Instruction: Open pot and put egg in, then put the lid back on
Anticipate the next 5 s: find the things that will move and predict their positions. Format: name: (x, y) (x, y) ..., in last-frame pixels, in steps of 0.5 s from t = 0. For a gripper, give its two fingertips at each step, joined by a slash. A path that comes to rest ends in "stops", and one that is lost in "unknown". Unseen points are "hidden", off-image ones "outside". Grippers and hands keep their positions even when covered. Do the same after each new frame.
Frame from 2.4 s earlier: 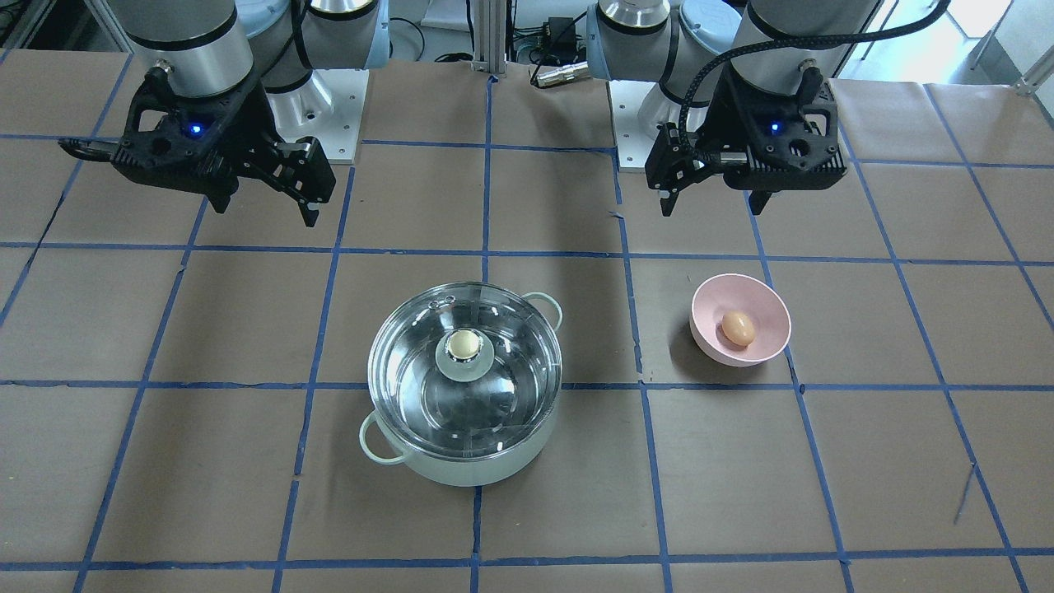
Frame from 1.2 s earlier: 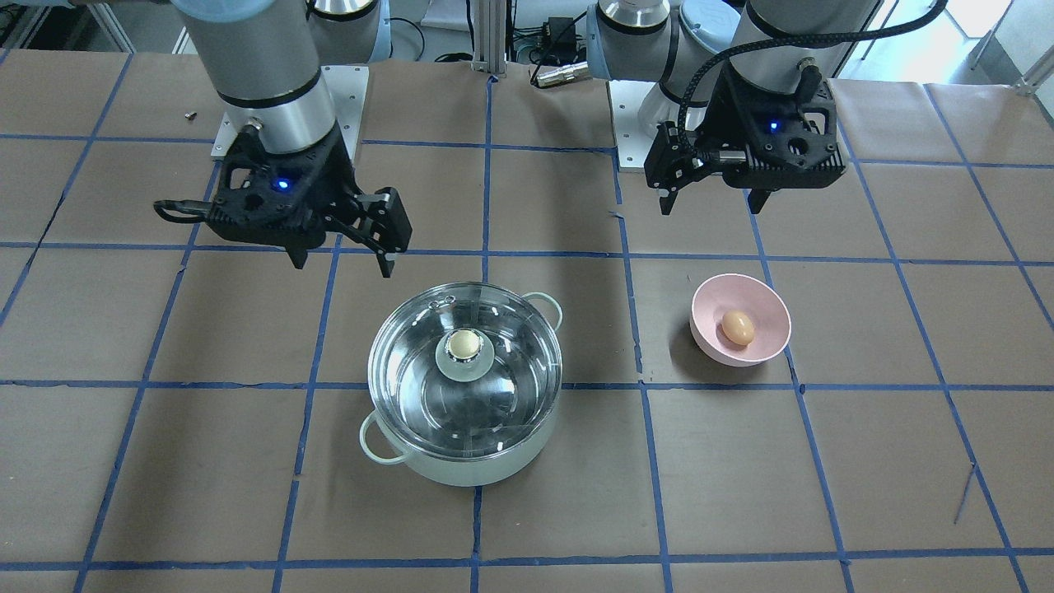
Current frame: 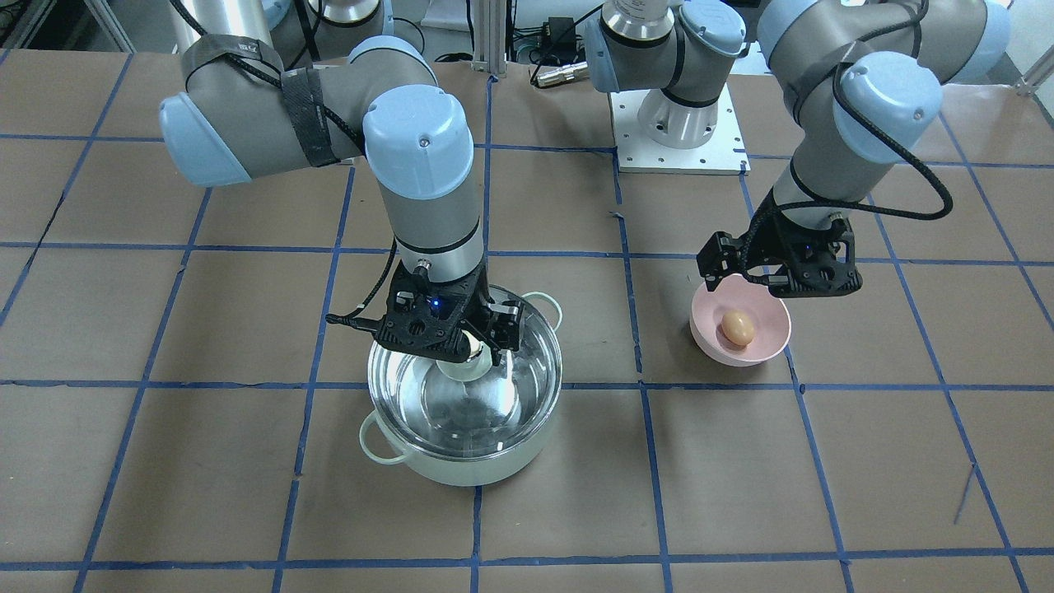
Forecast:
glass pot lid with knob: (464, 369) (445, 349) (411, 323) (351, 283) (291, 244) (258, 228) (246, 229) stops
robot's left gripper: (773, 280)/(709, 283) (770, 308)/(714, 310) (758, 319)/(706, 321) (753, 319)/(701, 320) (750, 319)/(699, 320) (749, 318)/(699, 321) (750, 317)/(700, 321) (737, 320)/(705, 322) stops
robot's right gripper: (494, 360)/(432, 348) (485, 352)/(447, 345) (427, 286)/(385, 279) (317, 206)/(272, 201) (290, 197)/(246, 194) (265, 200)/(220, 199) (250, 204)/(205, 204) stops

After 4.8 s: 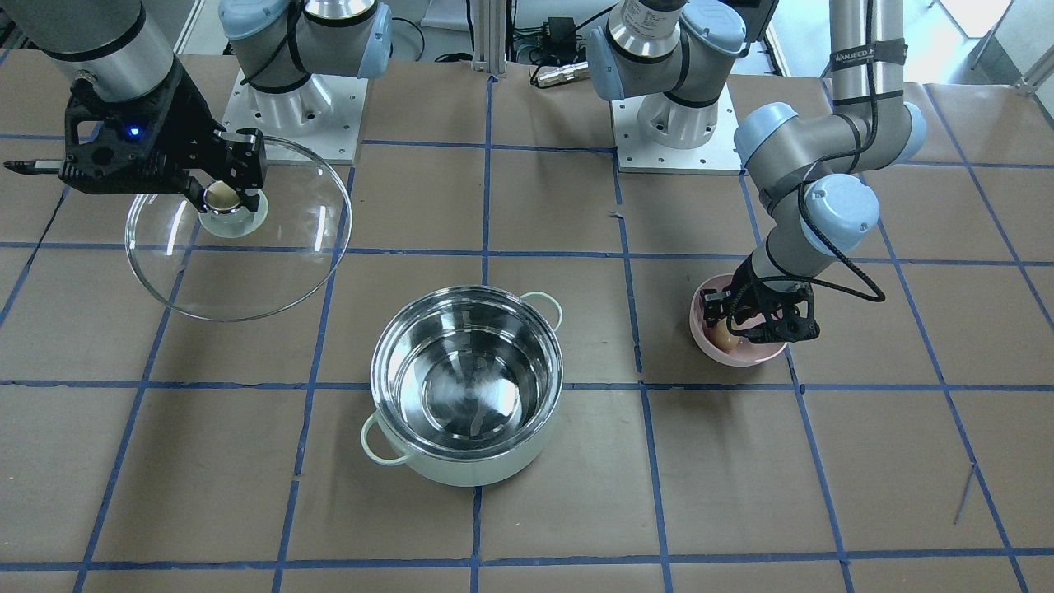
brown egg: (725, 333) (725, 334) (726, 334) (728, 336) (729, 337) (730, 336) (730, 329) (729, 322) (701, 307) hidden hidden
robot's left gripper: (733, 321)/(708, 323) (735, 324)/(710, 326) (740, 325)/(709, 327) (743, 329)/(711, 331) (744, 330)/(711, 332) (739, 333)/(714, 334) (740, 334)/(716, 335) (744, 318)/(718, 318) (716, 299)/(686, 300) (577, 323)/(543, 326) (496, 372)/(463, 375)

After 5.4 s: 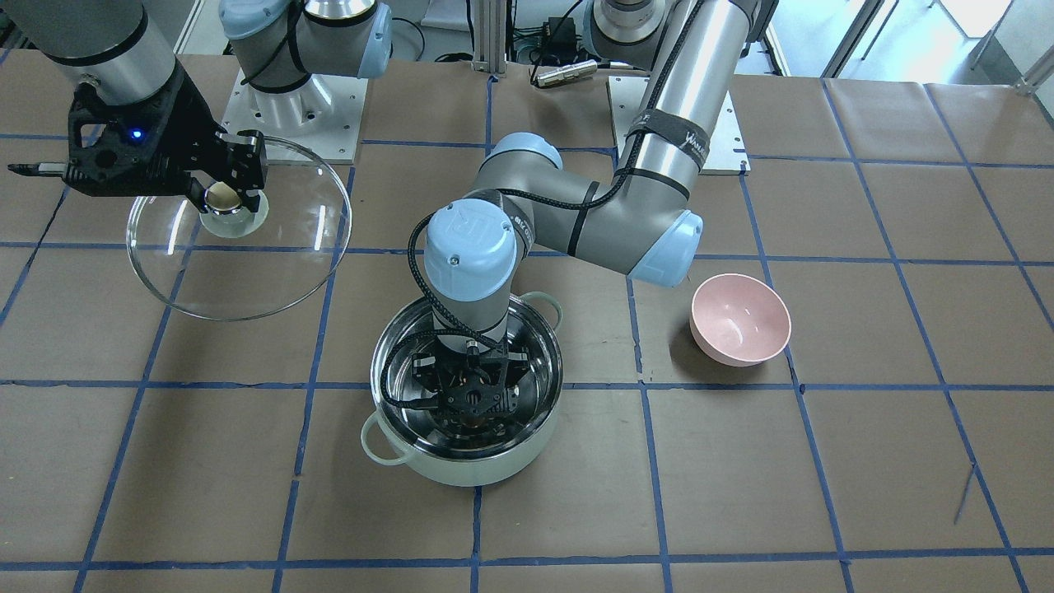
glass pot lid with knob: (239, 229) (249, 232) (259, 234) (317, 266) (422, 325) (456, 355) (472, 375) (471, 375) stops
brown egg: hidden hidden (474, 392) (486, 392) (509, 391) (517, 392) stops
robot's left gripper: (487, 393)/(456, 395) (488, 392)/(458, 394) (505, 378)/(442, 380) (552, 289)/(477, 287) (688, 203)/(610, 200) (730, 198)/(653, 192) stops
robot's right gripper: (252, 202)/(208, 202) (253, 202)/(209, 202) (260, 203)/(216, 202) (334, 233)/(291, 230) (444, 296)/(404, 293) (487, 344)/(449, 341) (492, 357)/(453, 355) (488, 359)/(449, 356) stops

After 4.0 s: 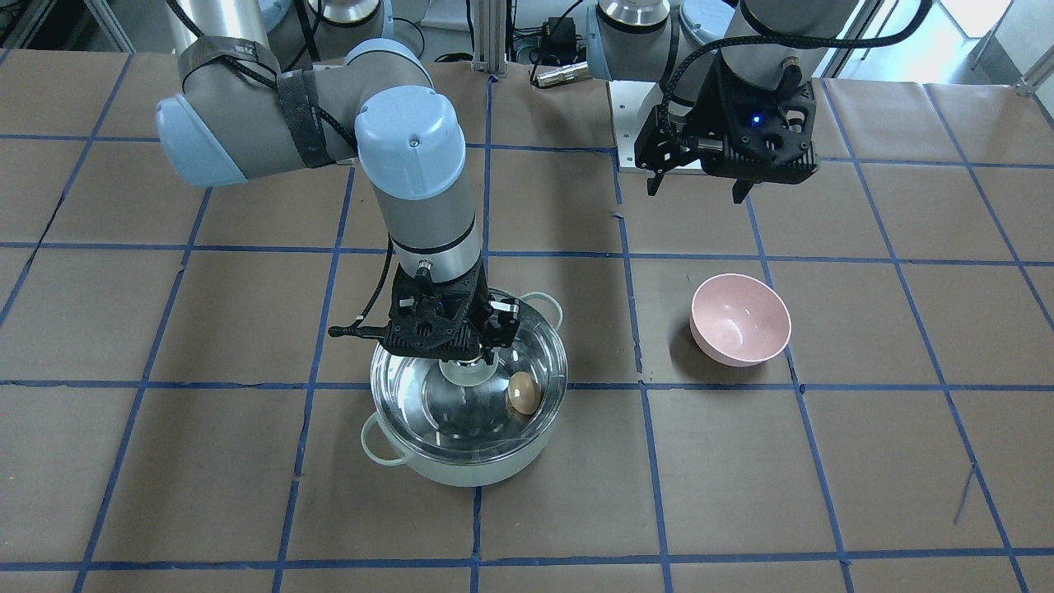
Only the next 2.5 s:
robot's right gripper: (486, 359)/(447, 356) (484, 359)/(445, 356) (483, 359)/(441, 356) (494, 356)/(421, 350) (419, 318)/(338, 311) (301, 230)/(214, 223)

